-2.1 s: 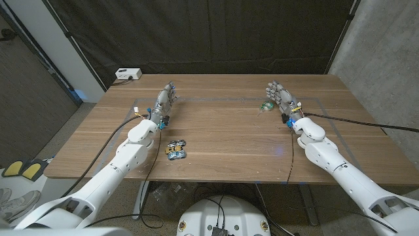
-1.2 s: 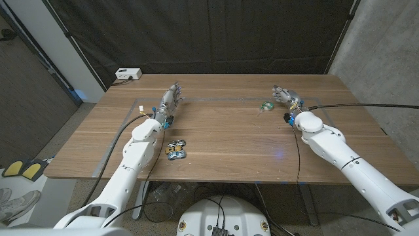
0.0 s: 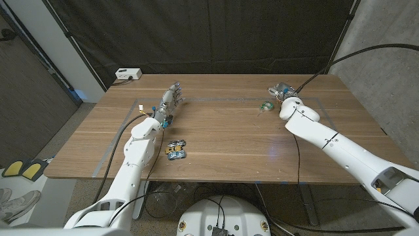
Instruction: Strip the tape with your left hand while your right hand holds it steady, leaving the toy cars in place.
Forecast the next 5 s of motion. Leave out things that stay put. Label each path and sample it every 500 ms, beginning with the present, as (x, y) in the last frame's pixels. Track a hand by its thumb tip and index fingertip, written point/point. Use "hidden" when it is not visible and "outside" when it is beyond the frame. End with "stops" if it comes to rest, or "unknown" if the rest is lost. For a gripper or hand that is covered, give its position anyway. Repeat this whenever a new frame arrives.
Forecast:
right robot hand: (274, 98)/(268, 91) (272, 101)/(267, 94) (271, 103)/(267, 96) (270, 105)/(266, 98) (269, 106)/(265, 99) stops

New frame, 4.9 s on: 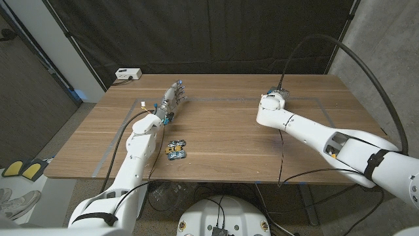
roll of clear tape with green core: hidden (261, 98) (257, 93) (253, 86) (248, 81) (243, 78) (237, 75) (233, 74) (230, 74) stops
left robot hand: (187, 97)/(181, 81) (188, 95)/(192, 81) (194, 94)/(202, 81) (200, 93)/(211, 81) (210, 92)/(220, 82) (218, 92)/(226, 83) (223, 92)/(230, 84) (227, 94)/(229, 87) (229, 96)/(230, 89) (230, 96)/(230, 90) (225, 92)/(223, 86)
right robot hand: (268, 108)/(265, 100) (263, 103)/(260, 96) (260, 96)/(255, 90) (256, 89)/(251, 83) (251, 85)/(247, 79) (246, 81)/(241, 75) (241, 78)/(235, 72) (238, 77)/(232, 69) (234, 77)/(229, 69) stops

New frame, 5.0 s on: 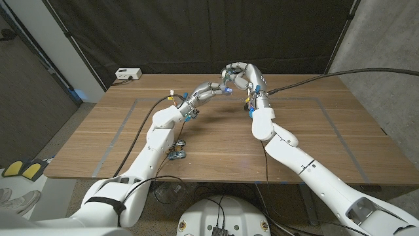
roll of clear tape with green core: (227, 73) (224, 73) (225, 69) (228, 68) (229, 69) (228, 69) (228, 70) (228, 70) (230, 71) (231, 70) (233, 67)
left robot hand: (225, 92)/(223, 86) (219, 90)/(221, 85) (219, 89)/(221, 84) (223, 88)/(225, 81) (221, 88)/(216, 75) (221, 86)/(219, 81) (225, 83)/(225, 79) stops
right robot hand: (231, 77)/(226, 68) (229, 77)/(223, 68) (230, 73)/(225, 64) (234, 72)/(228, 63) (234, 73)/(229, 64) (234, 73)/(228, 64) (234, 73)/(228, 65) (234, 73)/(228, 65) (234, 74)/(229, 65) (236, 74)/(230, 64) (238, 71)/(233, 61)

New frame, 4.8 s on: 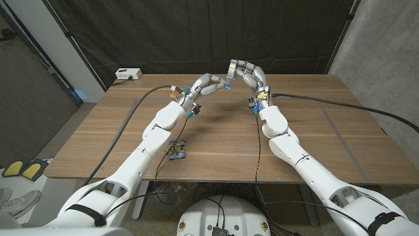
roll of clear tape with green core: (232, 68) (234, 65) (235, 64) (237, 63) (239, 62) (240, 62) (240, 62) (240, 60) (239, 59) (234, 59) (230, 60)
left robot hand: (225, 85)/(224, 81) (227, 86)/(225, 83) (226, 88)/(225, 84) (225, 90)/(225, 87) (226, 92)/(225, 88) (229, 97)/(229, 89) (232, 104)/(233, 90) (231, 112)/(231, 102) (228, 105)/(227, 96) (213, 91)/(208, 78) (190, 72)/(185, 55)
right robot hand: (237, 72)/(232, 62) (238, 69)/(234, 59) (240, 67)/(237, 57) (242, 66)/(240, 56) (243, 65)/(241, 55) (244, 65)/(242, 55) (245, 66)/(243, 56) (245, 63)/(243, 54) (244, 62)/(241, 52) (240, 62)/(237, 52) (236, 62)/(232, 53)

